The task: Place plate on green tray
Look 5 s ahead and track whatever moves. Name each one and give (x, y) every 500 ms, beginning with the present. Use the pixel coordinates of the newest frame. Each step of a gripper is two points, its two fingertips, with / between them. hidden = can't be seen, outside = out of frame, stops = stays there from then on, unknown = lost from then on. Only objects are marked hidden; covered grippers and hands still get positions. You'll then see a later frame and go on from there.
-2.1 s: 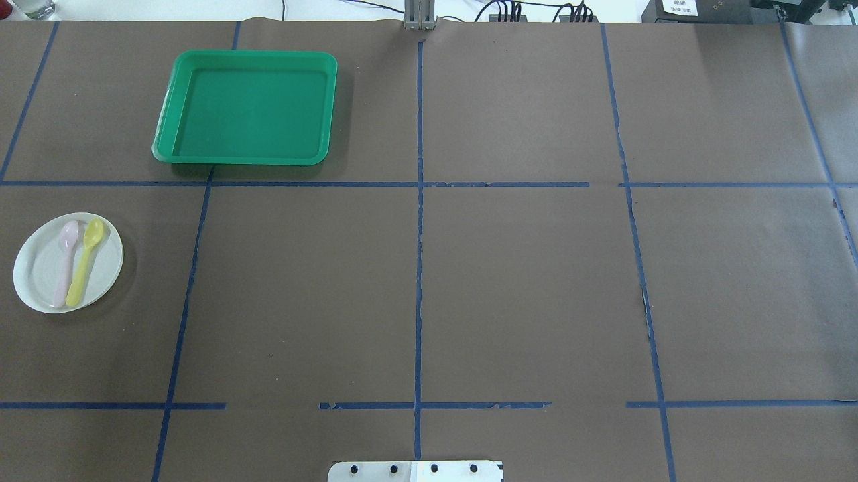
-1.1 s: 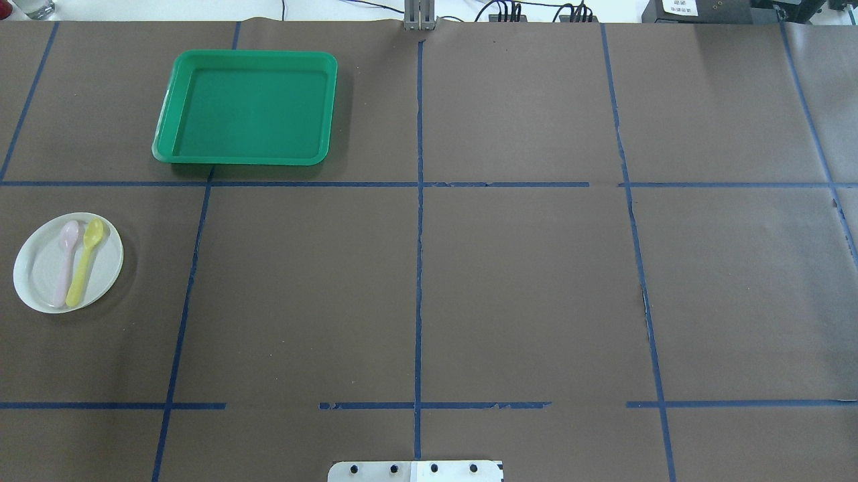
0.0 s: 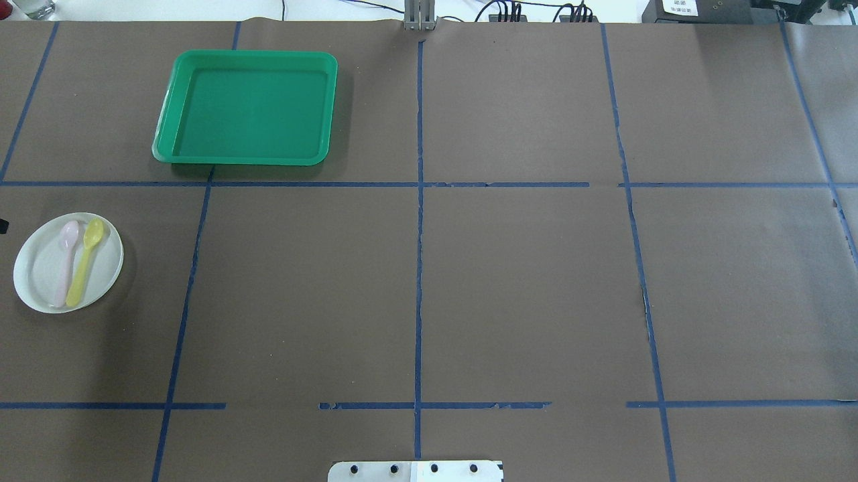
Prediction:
white plate: (68, 262) (68, 262) (68, 262) (68, 262) (66, 266) (60, 276) (53, 274) (44, 240) (110, 151) (181, 110) (219, 99)
pink spoon: (66, 261) (66, 261) (66, 261) (66, 261) (64, 265) (60, 273) (54, 271) (43, 238) (110, 152) (180, 110) (216, 100)
yellow spoon: (86, 261) (86, 261) (86, 261) (86, 261) (84, 265) (80, 274) (74, 272) (63, 236) (130, 145) (198, 104) (231, 93)
black gripper: (8, 228)/(0, 246) (45, 248)/(2, 261) (51, 254)/(7, 265) (49, 258)/(13, 266) (39, 264)/(14, 270) (22, 274)/(8, 279) (9, 281)/(4, 285) outside (66, 164)/(60, 167) (140, 127)/(136, 130) (183, 123)/(179, 127)

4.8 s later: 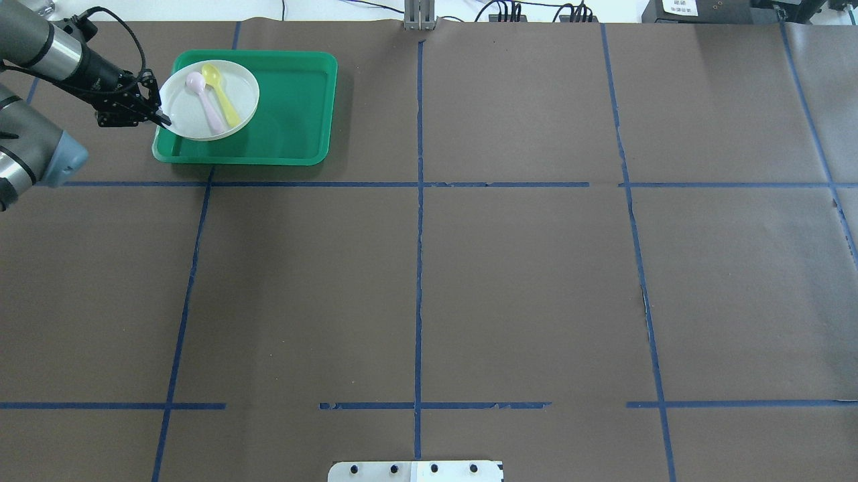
white plate: (208, 100) (235, 98) (251, 110) stops
pink spoon: (205, 100) (231, 99) (248, 111) stops
yellow spoon: (221, 94) (244, 93) (263, 103) stops
black gripper: (170, 122)/(166, 126) (200, 124)/(196, 128) (216, 123)/(203, 137) (203, 102)/(177, 131) (181, 88)/(145, 124) (108, 95)/(65, 119) outside outside outside outside outside

